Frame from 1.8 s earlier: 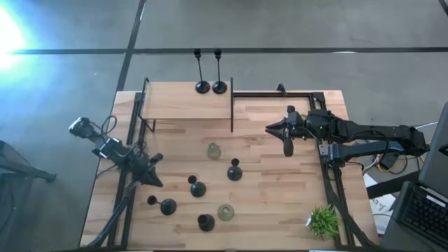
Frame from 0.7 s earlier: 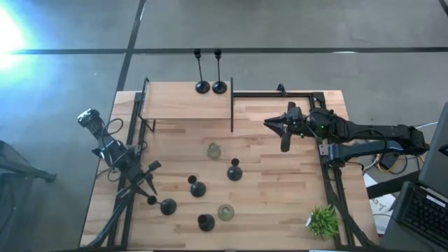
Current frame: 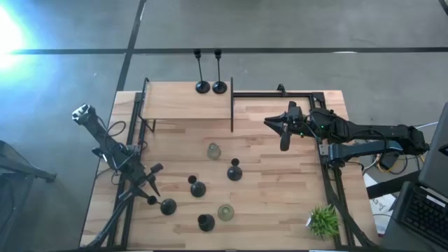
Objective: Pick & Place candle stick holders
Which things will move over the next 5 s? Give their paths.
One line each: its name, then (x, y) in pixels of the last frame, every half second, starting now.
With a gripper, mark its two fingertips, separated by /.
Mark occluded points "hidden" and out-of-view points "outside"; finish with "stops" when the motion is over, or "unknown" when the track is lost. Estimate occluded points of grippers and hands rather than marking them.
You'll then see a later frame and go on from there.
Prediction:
black candlestick holder: (163, 205) (163, 205) (163, 205) (163, 205) (167, 201) (173, 190) (166, 146) (170, 118) (176, 97) (183, 76) (182, 74)
robot's left gripper: (160, 197)/(155, 202) (162, 200)/(157, 205) (163, 201)/(158, 206) (166, 202)/(161, 207) (173, 195)/(170, 200) (176, 188)/(176, 189) (173, 148)/(173, 149) (162, 106)/(163, 106) (174, 84)/(175, 84) (181, 68)/(182, 69) (175, 65)/(175, 66)
robot's right gripper: (264, 122)/(265, 120) (264, 122)/(265, 120) (264, 120)/(265, 118) (270, 108)/(271, 106) (275, 102)/(276, 101) stops

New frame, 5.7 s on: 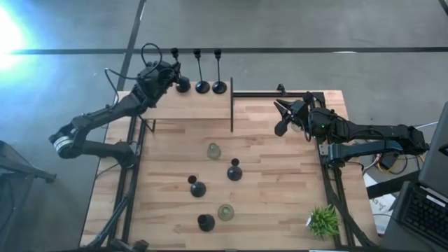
black candlestick holder: (180, 73) (162, 74) (175, 73) (179, 73) (183, 73) stops
robot's left gripper: (177, 63)/(178, 64) (159, 65)/(159, 65) (173, 64)/(174, 64) (177, 64)/(178, 64) (182, 64)/(182, 65) (182, 64)/(183, 64) (183, 65)/(184, 65) (183, 66)/(185, 67) (181, 68)/(184, 69) (168, 67)/(173, 70) (175, 89)/(177, 94)

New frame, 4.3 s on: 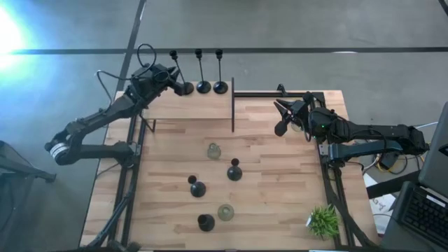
robot's left gripper: (174, 68)/(178, 70) (170, 75)/(175, 78) (174, 121)/(173, 126) (171, 165)/(168, 170) (157, 203)/(153, 210) (169, 210)/(166, 217) (188, 211)/(184, 218) (197, 213)/(194, 219) (196, 227)/(194, 232) (202, 221)/(201, 225) (204, 218)/(203, 224)

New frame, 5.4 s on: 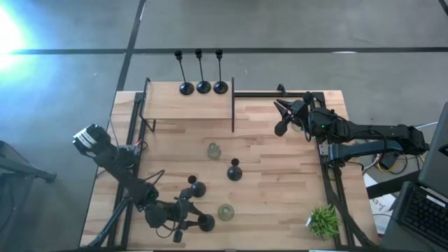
black candlestick holder: (206, 223) (206, 223) (206, 223) (206, 223) (205, 224) (205, 224) (183, 202) (165, 158) (151, 111) (161, 91) (163, 85)
robot's left gripper: (206, 218)/(204, 225) (205, 222)/(205, 222) (205, 223)/(205, 223) (206, 220)/(204, 226) (207, 219)/(205, 227) (209, 224)/(209, 225) (187, 224)/(186, 225) (163, 159)/(163, 160) (148, 99)/(149, 100) (162, 84)/(162, 84) (158, 78)/(159, 78)

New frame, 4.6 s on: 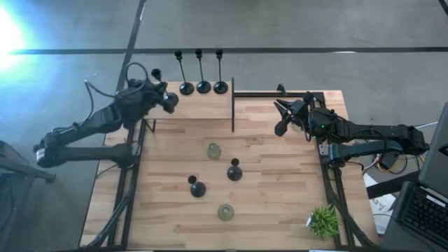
black candlestick holder: (166, 90) (162, 84) (165, 79) (163, 77) stops
robot's left gripper: (162, 82)/(163, 83) (159, 77)/(160, 77) (162, 72)/(162, 72) (159, 70)/(160, 70) (160, 69)/(160, 69) (159, 69)/(161, 69) (160, 67)/(164, 68) (154, 70)/(162, 71) (147, 83)/(154, 86) (166, 100)/(169, 105) (167, 99)/(169, 106)

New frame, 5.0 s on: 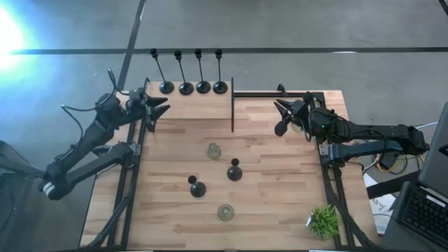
robot's left gripper: (167, 99)/(169, 106) (168, 103)/(169, 110) (162, 122)/(162, 129) (158, 135)/(157, 142) (171, 138)/(170, 145) (176, 158)/(175, 167) (179, 176)/(177, 185) (189, 181)/(187, 190) (195, 181)/(193, 189) (196, 180)/(195, 187) (197, 180)/(197, 180)
robot's right gripper: (274, 102)/(276, 101) (274, 102)/(276, 101) (271, 111)/(273, 109) (274, 112)/(276, 111) stops

